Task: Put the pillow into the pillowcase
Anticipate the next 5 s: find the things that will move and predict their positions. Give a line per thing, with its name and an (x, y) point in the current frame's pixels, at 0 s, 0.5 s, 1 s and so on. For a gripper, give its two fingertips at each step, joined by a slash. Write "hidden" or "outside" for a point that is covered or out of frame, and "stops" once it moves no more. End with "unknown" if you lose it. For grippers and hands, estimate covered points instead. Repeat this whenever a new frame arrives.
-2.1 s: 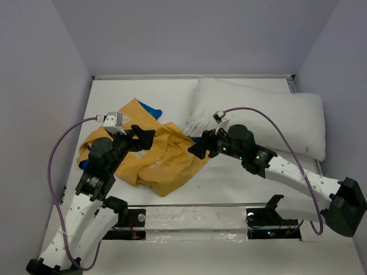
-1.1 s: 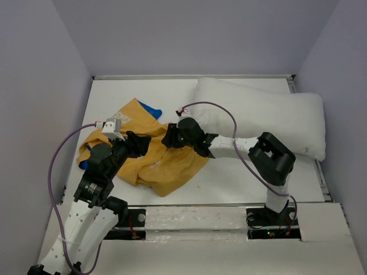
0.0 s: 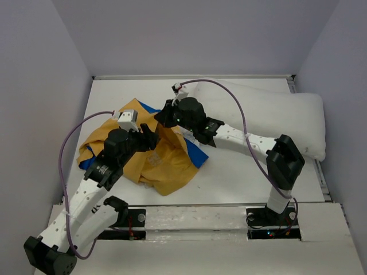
yellow and blue pillowcase: (144, 147) (144, 147) (147, 147) (151, 148) (152, 148) (153, 147) (155, 148) (155, 149) (155, 149) (156, 149) (161, 148)
robot's left gripper: (146, 134)/(158, 134) (147, 128)/(159, 129) (159, 122)/(159, 122) (165, 117)/(165, 117) (169, 119)/(169, 119) (169, 119)/(169, 119) (164, 120)/(164, 120) (157, 124)/(175, 126) (168, 126)/(182, 129) (169, 123)/(169, 123) (175, 113)/(175, 113)
robot's right gripper: (155, 116)/(155, 116) (153, 120)/(153, 120) (161, 114)/(161, 114) (171, 104)/(177, 102) (184, 130)/(193, 123) (174, 137)/(184, 129) (180, 123)/(180, 123) (177, 117)/(177, 117) (177, 119)/(177, 119) (183, 115)/(183, 115) (188, 120)/(198, 110)

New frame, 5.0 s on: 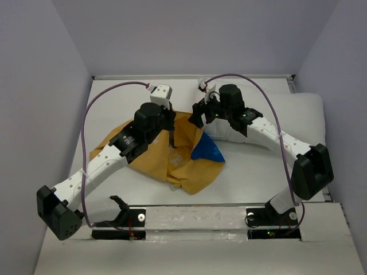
white pillow: (257, 117) (257, 117) (257, 115) (257, 111) (253, 122) (248, 138) (246, 143) (248, 133) (241, 121) (243, 127) (244, 130)
yellow and blue pillowcase: (161, 148) (162, 148) (162, 148) (162, 148) (160, 146) (158, 143) (155, 140) (152, 138) (153, 126) (152, 131) (151, 133)
robot's left gripper: (175, 113)/(175, 113) (175, 112)/(175, 112) (178, 112)/(178, 112) (181, 111)/(181, 111) (180, 106)/(180, 106) (179, 102)/(179, 102) (169, 106)/(169, 106) (179, 112)/(179, 112) (182, 110)/(182, 110) (185, 106)/(185, 106) (186, 109)/(186, 109)
robot's right gripper: (188, 120)/(198, 110) (204, 74)/(221, 68) (212, 89)/(212, 89) (232, 71)/(232, 71) (230, 111)/(230, 111) (202, 143)/(202, 143) (203, 128)/(203, 128) (203, 109)/(203, 109) (202, 89)/(202, 89) (192, 112)/(208, 108) (180, 153)/(195, 145)

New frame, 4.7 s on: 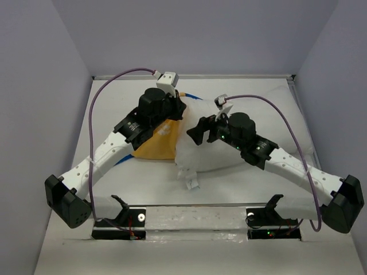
white pillow: (244, 129) (244, 129) (246, 123) (246, 120) (244, 118) (243, 116) stops
yellow and blue pillowcase: (152, 132) (151, 132) (154, 127) (154, 127) (154, 126) (153, 120) (149, 120) stops
robot's left gripper: (186, 105)/(186, 105) (185, 113)/(185, 113) (177, 121)/(177, 121) (180, 123)/(180, 123) (170, 105)/(186, 104) (169, 150)/(175, 149) (166, 136)/(178, 134) (174, 136)/(183, 136) (170, 146)/(181, 146) (172, 132)/(182, 131) (175, 136)/(175, 136)
robot's right gripper: (186, 132)/(201, 124) (188, 141)/(188, 141) (196, 108)/(196, 108) (183, 101)/(183, 101) (189, 109)/(189, 109) (189, 101)/(189, 101) (188, 103)/(188, 103) (189, 102)/(189, 102) (190, 99)/(190, 99) stops

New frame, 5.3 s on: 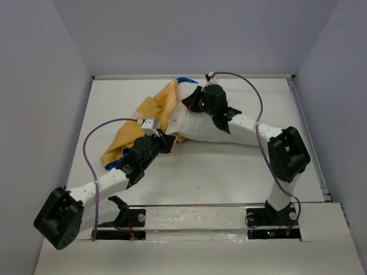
white pillow: (238, 116) (239, 116) (250, 113) (251, 113) (249, 114) (246, 119) (242, 125) (239, 127) (238, 127) (237, 128) (234, 132)
yellow and blue pillowcase: (145, 125) (145, 128) (159, 123) (159, 125) (159, 128) (159, 138) (162, 153) (163, 154) (163, 155) (162, 155) (158, 152)
robot's left gripper: (175, 137)/(175, 137) (180, 146)/(180, 146) (180, 147)/(181, 147) (176, 130)/(188, 131) (186, 121)/(186, 121) (198, 119)/(198, 119) (186, 114)/(200, 116) (165, 116)/(176, 114) (169, 114)/(169, 114) (166, 114)/(166, 114) (167, 104)/(167, 104)
robot's right gripper: (185, 99)/(185, 99) (185, 99)/(185, 99) (202, 90)/(202, 90) (201, 95)/(201, 95) (196, 100)/(196, 100) (187, 107)/(187, 107) (189, 134)/(189, 134) (190, 135)/(190, 135) (190, 136)/(190, 136) (191, 137)/(191, 137) (187, 143)/(187, 143)

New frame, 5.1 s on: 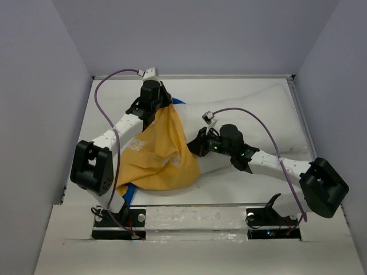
white pillow: (233, 132) (231, 139) (237, 135) (243, 129) (245, 128) (247, 126) (246, 123) (244, 124) (240, 127) (233, 126) (228, 125)
yellow and blue pillowcase: (158, 152) (156, 144) (163, 133) (162, 130) (161, 127) (163, 133) (163, 140) (161, 142) (159, 143) (159, 149) (160, 158)
robot's left gripper: (170, 96)/(170, 96) (191, 83)/(191, 83) (198, 75)/(216, 78) (176, 149)/(186, 150) (180, 144)/(192, 146) (197, 145)/(197, 145) (194, 143)/(194, 143) (187, 149)/(188, 149) (187, 154)/(189, 154) (200, 155)/(200, 155) (201, 146)/(210, 150)
robot's right gripper: (183, 148)/(183, 148) (177, 157)/(177, 157) (185, 135)/(185, 135) (189, 117)/(189, 117) (189, 117)/(189, 117) (187, 115)/(187, 115) (178, 114)/(180, 114) (198, 129)/(212, 125) (198, 142)/(198, 142) (194, 138)/(194, 138) (189, 132)/(189, 132)

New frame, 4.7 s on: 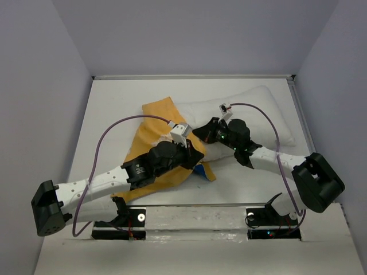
white pillow: (229, 125) (227, 125) (225, 124) (229, 127) (240, 153) (237, 151) (235, 150) (234, 150) (234, 150) (233, 152) (238, 151)
yellow and blue pillowcase: (160, 152) (160, 161) (159, 166) (157, 158) (162, 130) (155, 138) (152, 141) (152, 140) (152, 140) (151, 140) (161, 125)
robot's left gripper: (204, 155)/(204, 155) (193, 136)/(209, 141) (153, 118)/(169, 114) (168, 114)/(168, 114) (205, 98)/(205, 98) (192, 93)/(206, 96) (190, 103)/(200, 106) (185, 101)/(195, 104) (191, 102)/(191, 102) (200, 94)/(200, 94) (212, 103)/(212, 103)
robot's right gripper: (191, 132)/(191, 132) (194, 143)/(194, 143) (196, 144)/(196, 144) (195, 146)/(195, 146) (185, 145)/(185, 145) (188, 144)/(188, 144) (192, 144)/(194, 143) (196, 137)/(205, 135) (192, 129)/(206, 121) (188, 130)/(190, 129) (198, 113)/(198, 113)

